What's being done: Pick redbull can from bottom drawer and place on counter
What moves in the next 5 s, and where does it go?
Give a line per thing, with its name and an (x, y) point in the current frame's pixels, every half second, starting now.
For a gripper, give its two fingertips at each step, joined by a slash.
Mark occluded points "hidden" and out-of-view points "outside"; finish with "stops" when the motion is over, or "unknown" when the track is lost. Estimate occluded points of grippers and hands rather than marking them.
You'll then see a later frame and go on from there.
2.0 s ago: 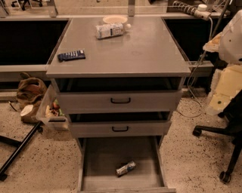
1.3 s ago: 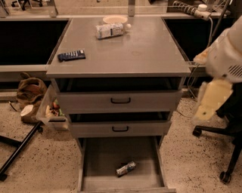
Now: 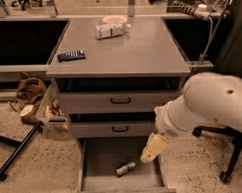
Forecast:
robot gripper: (144, 161)/(155, 109) (131, 166)/(140, 123) (126, 167)/(136, 127) (123, 169)/(134, 131) (118, 173)/(131, 139) (112, 169)/(127, 138) (110, 169)/(125, 140) (114, 173)/(124, 142) (123, 172)/(131, 142) (124, 174)/(130, 143) (125, 174)/(132, 144)

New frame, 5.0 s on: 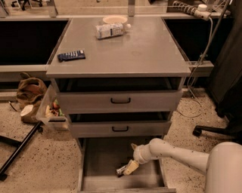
blue and silver Red Bull can: (126, 168) (126, 168) (126, 168) (126, 168) (126, 168) (121, 167) (119, 169) (122, 165) (126, 157) (127, 152) (127, 152)
robot gripper: (125, 174)/(132, 144) (124, 174)/(131, 146) (122, 174)/(129, 148) (122, 176)/(128, 150) (123, 180)/(128, 155) (120, 178)/(124, 160) (120, 173)/(122, 164) (123, 169)/(125, 160) (126, 162)/(129, 153) (128, 157)/(130, 148) (128, 157)/(130, 148)

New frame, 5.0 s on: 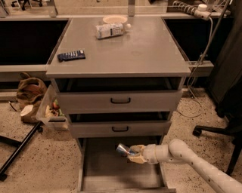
blue and silver Red Bull can: (127, 152) (127, 143) (125, 132) (121, 120) (122, 109) (119, 78) (111, 46) (111, 48) (111, 51) (110, 53) (110, 56)
robot gripper: (128, 157)/(130, 148) (128, 148)/(131, 137) (126, 137)/(129, 126) (123, 126)/(125, 113) (124, 116)/(127, 102) (125, 85)/(125, 70) (117, 52)/(116, 36) (115, 53)/(115, 40) (113, 55)/(114, 44) (112, 56)/(113, 47) (111, 59)/(112, 49)

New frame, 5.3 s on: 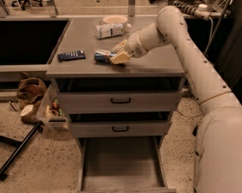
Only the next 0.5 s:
robot gripper: (111, 60)/(112, 50) (110, 66)/(112, 53)

